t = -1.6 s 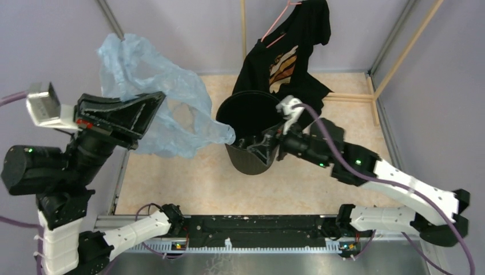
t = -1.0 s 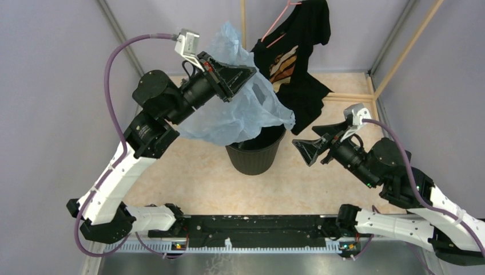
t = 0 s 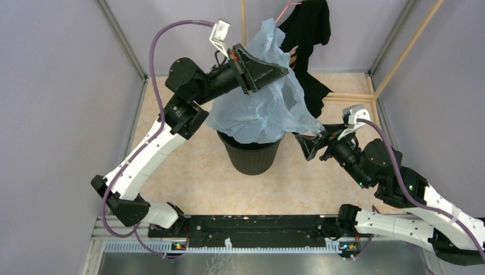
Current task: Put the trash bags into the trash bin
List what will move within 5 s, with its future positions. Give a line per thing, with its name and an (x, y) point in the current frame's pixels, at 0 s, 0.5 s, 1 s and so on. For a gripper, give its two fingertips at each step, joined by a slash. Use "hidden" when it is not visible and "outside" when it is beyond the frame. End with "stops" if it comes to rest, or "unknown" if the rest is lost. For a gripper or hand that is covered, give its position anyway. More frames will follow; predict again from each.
light blue plastic trash bag: (262, 94) (260, 98) (258, 101) (242, 103) (237, 105) (240, 111) (243, 114) (240, 116) (251, 119) (254, 117) (255, 116)
black ribbed trash bin: (251, 131) (251, 131) (251, 131) (252, 131) (253, 131) (257, 131) (257, 131) (257, 131) (257, 131) (260, 131) (262, 131)
robot's left gripper: (286, 67)/(286, 67) (260, 60)/(260, 60) (250, 78)/(250, 78) (215, 94)/(215, 94) (219, 102)/(219, 102) (217, 114)/(217, 114) (217, 117)/(217, 117) (216, 113)/(216, 113) (245, 119)/(245, 119) (243, 115)/(243, 115) (245, 112)/(245, 112)
robot's right gripper: (297, 134)/(317, 125) (301, 128)/(323, 122) (299, 127)/(320, 120) (276, 124)/(296, 115) (251, 133)/(265, 125) (255, 120)/(275, 107) (253, 79)/(271, 76) (243, 106)/(248, 105) (256, 122)/(262, 119) (256, 121)/(272, 115) (264, 99)/(282, 92)

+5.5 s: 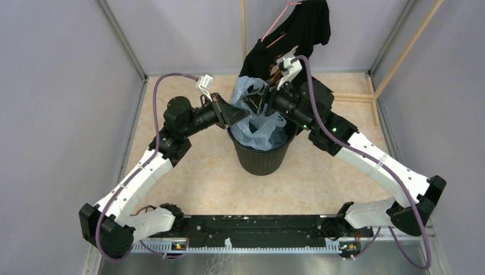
light blue plastic trash bag: (257, 116) (257, 116) (256, 119) (256, 121) (254, 122) (252, 122) (252, 122) (258, 124) (262, 125) (264, 128) (265, 128)
robot's left gripper: (249, 111)/(249, 111) (249, 111)/(249, 111) (246, 114)/(246, 114) (258, 114)/(258, 114) (246, 119)/(249, 120) (230, 100)/(251, 103) (226, 100)/(229, 100) (214, 119)/(214, 119) (207, 133)/(207, 133) (209, 144)/(209, 144) (205, 135)/(205, 135)
robot's right gripper: (241, 97)/(251, 92) (243, 94)/(244, 94) (275, 98)/(275, 97) (259, 121)/(259, 121) (247, 136)/(247, 136) (250, 130)/(251, 129) (257, 126)/(257, 126) (301, 123)/(302, 123) (324, 131)/(325, 131) (339, 139)/(339, 139) (346, 125)/(346, 125)

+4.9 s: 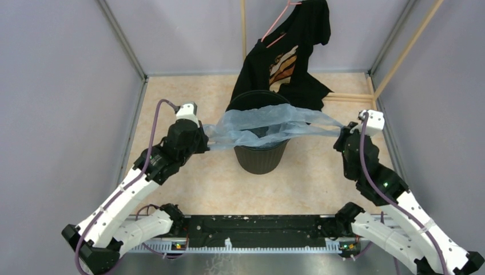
robot's left gripper: (206, 138)/(206, 138) (202, 138)/(202, 138) (199, 143)/(199, 143) (205, 149)/(205, 149) (213, 146)/(213, 146) (205, 151)/(205, 151) (202, 146)/(216, 144) (190, 136)/(212, 135) (200, 132)/(220, 135) (210, 123)/(216, 124) (215, 107)/(215, 107)
robot's right gripper: (344, 128)/(344, 128) (348, 132)/(348, 132) (345, 140)/(346, 141) (337, 143)/(337, 143) (323, 139)/(323, 140) (329, 144)/(330, 144) (311, 137)/(324, 138) (305, 128)/(328, 121) (295, 124)/(311, 116) (298, 108)/(300, 108) (298, 101)/(298, 101)

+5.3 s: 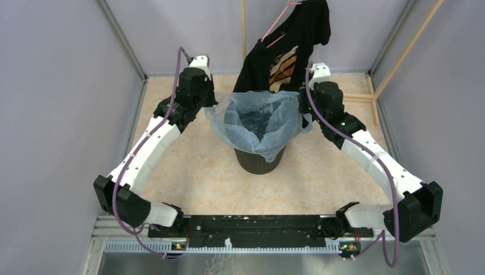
robot's left gripper: (212, 94)/(212, 94) (217, 105)/(217, 105) (219, 115)/(219, 115) (192, 120)/(208, 117) (207, 143)/(221, 139) (225, 157)/(227, 156) (231, 164)/(232, 163) (220, 164)/(228, 160) (209, 162)/(223, 155) (187, 143)/(205, 137) (171, 134)/(194, 133)
robot's right gripper: (299, 95)/(300, 95) (294, 94)/(294, 94) (296, 105)/(296, 105) (309, 108)/(326, 108) (299, 126)/(316, 127) (291, 139)/(298, 140) (288, 147)/(294, 148) (291, 142)/(306, 145) (290, 95)/(311, 92) (249, 135)/(264, 123) (251, 147)/(266, 134)

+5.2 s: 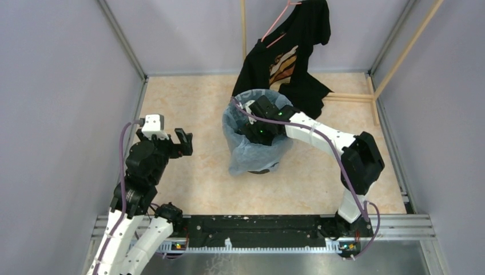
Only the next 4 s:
robot's left gripper: (167, 134)/(191, 133) (168, 136)/(192, 137) (168, 135)/(192, 136) (169, 135)/(193, 136) (168, 135)/(192, 136) (168, 135)/(192, 136) (168, 135)/(192, 136) (163, 118)/(188, 119) (153, 102)/(177, 102)
robot's right gripper: (252, 149)/(267, 137) (249, 157)/(264, 145) (249, 159)/(264, 148) (249, 154)/(265, 143) (248, 142)/(266, 132) (243, 141)/(260, 132) (244, 127)/(262, 117) (294, 105)/(319, 86) (344, 105)/(375, 89)

